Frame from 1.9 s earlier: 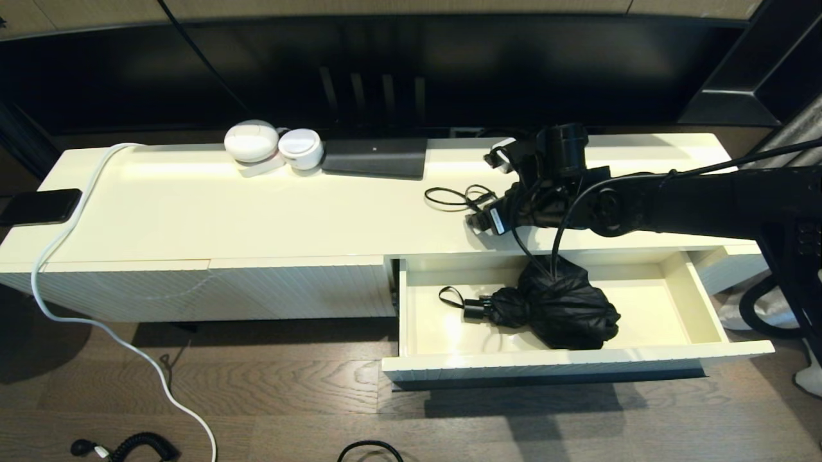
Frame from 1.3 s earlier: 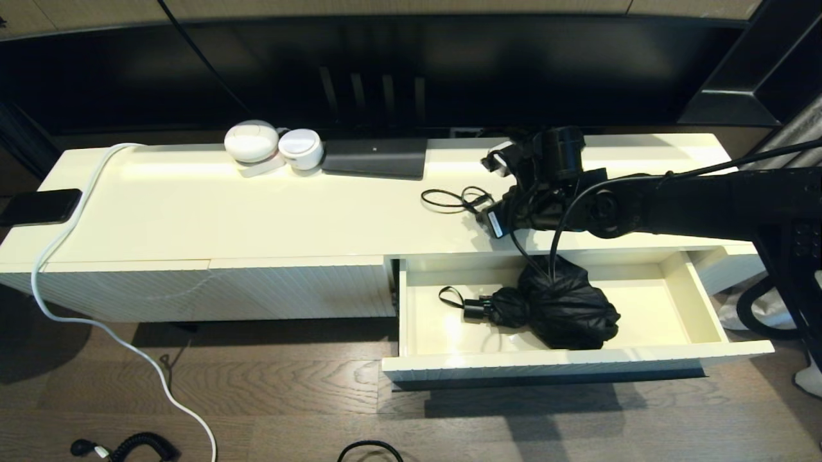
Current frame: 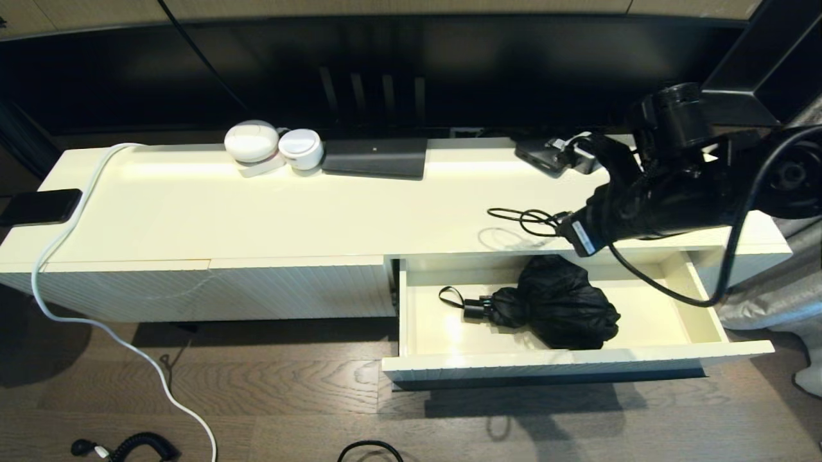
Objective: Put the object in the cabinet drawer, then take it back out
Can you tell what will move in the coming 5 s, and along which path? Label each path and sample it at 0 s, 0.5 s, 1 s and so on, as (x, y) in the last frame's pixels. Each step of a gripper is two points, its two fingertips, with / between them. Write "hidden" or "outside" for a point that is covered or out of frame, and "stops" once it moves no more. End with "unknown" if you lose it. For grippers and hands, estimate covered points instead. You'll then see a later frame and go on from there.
black coiled cable: (528, 222) (595, 276) (613, 298) (604, 308) (592, 303) (581, 296) (572, 292) stops
robot's right gripper: (556, 228)/(561, 226) (621, 288)/(626, 285) (643, 307)/(648, 305) (634, 318)/(638, 316) (625, 310)/(629, 308) (611, 304)/(615, 303) (600, 298)/(604, 296) (596, 292)/(599, 291) (596, 291)/(604, 288) (584, 288)/(619, 274) (600, 294)/(642, 275)

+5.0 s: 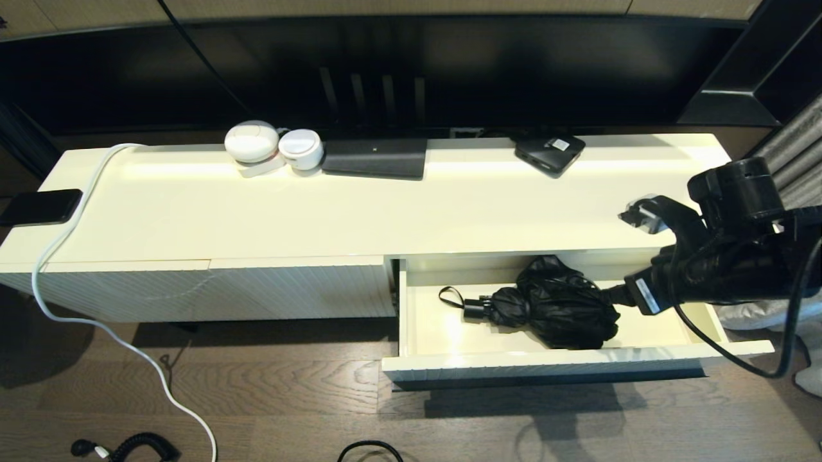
robot's right gripper: (600, 294)/(642, 275) (646, 365)/(647, 364) outside outside (600, 431)/(601, 430) (586, 406)/(587, 405) (579, 387)/(580, 386) (577, 382)/(579, 381) (568, 368)/(570, 368) (567, 370)/(568, 369) (562, 357)/(563, 357)

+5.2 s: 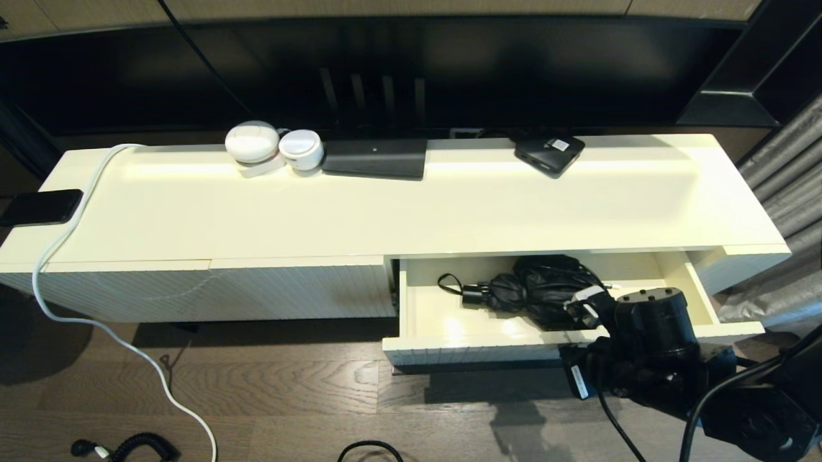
cream cabinet drawer: (560, 305) (558, 296) (554, 282) (553, 278) (551, 272) (549, 265) stops
black folded umbrella: (543, 291) (538, 278) (533, 258) (531, 252) hidden hidden hidden hidden hidden hidden hidden
robot's right gripper: (562, 351)/(563, 350) (559, 334)/(560, 333) (553, 317)/(554, 316) (547, 305)/(548, 304) (543, 292)/(544, 292) (543, 281)/(544, 281) (539, 270)/(540, 270) (547, 280)/(548, 280) (578, 305)/(579, 305) (666, 377)/(667, 376) (698, 428)/(698, 426)

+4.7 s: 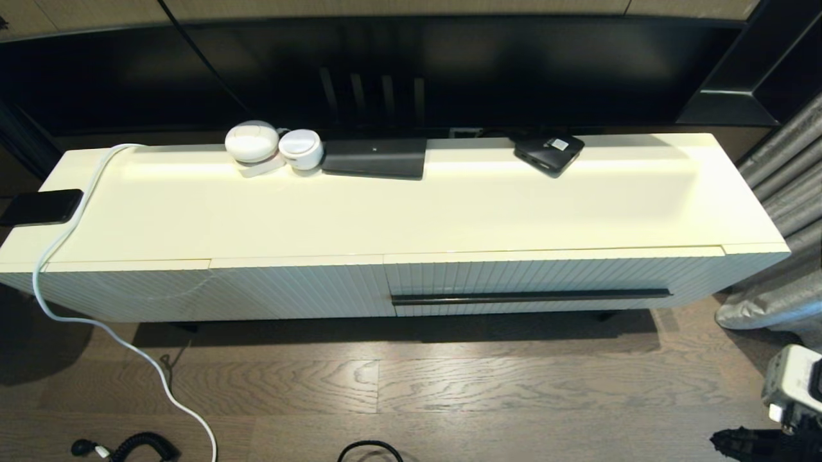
robot's right gripper: (711, 433)/(712, 432) (651, 399)/(651, 398) (557, 349)/(558, 348) (548, 339)/(549, 338) (551, 365)/(551, 364) (561, 363)/(561, 361) (563, 372)/(563, 361) (567, 397)/(563, 350) (557, 401)/(552, 344) (549, 391)/(546, 332) (543, 378)/(542, 321)

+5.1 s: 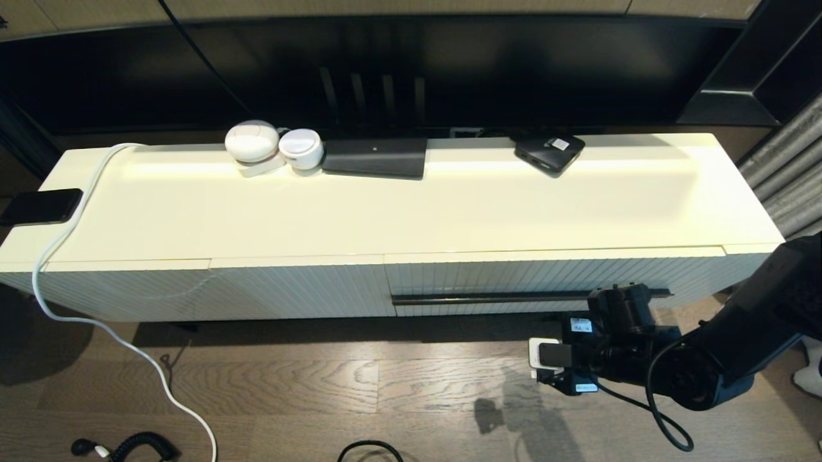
cream cabinet drawer: (546, 261) (546, 261) (546, 261) (546, 261) (546, 261) (546, 261) (546, 261) (550, 270) (552, 278) (555, 289) (556, 292)
black folded umbrella: hidden hidden hidden hidden hidden hidden hidden (528, 241) (532, 253) (536, 269) (537, 273)
robot's right gripper: (542, 376)/(541, 320) (536, 362)/(537, 308) (531, 356)/(533, 304) (528, 345)/(532, 295) (525, 339)/(529, 290) (524, 344)/(528, 295) (526, 353)/(529, 303) (531, 368)/(532, 316) (535, 385)/(535, 331) (539, 399)/(538, 343) (541, 407)/(540, 347)

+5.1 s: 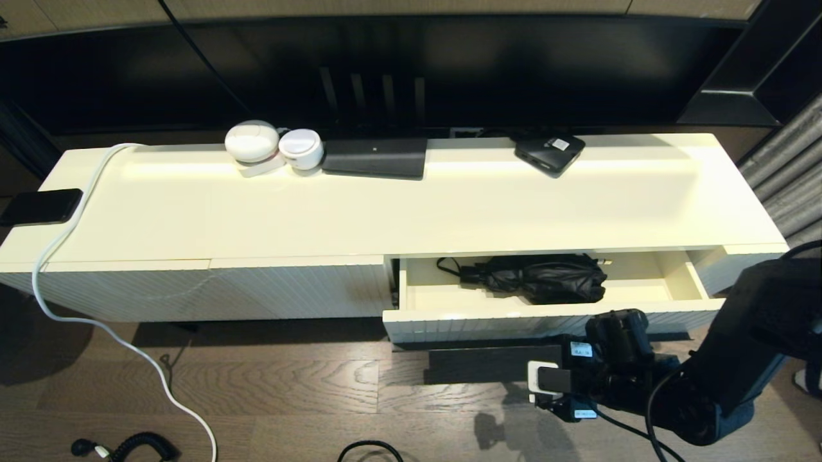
robot's right gripper: (544, 408)/(543, 348) (593, 418)/(592, 357) (689, 413)/(689, 410) (653, 350)/(653, 348) (578, 295)/(578, 294) (563, 272)/(563, 271) (558, 276)/(558, 275) (559, 280)/(558, 279) (564, 293)/(564, 291) (570, 305)/(569, 303) (574, 320)/(574, 319)

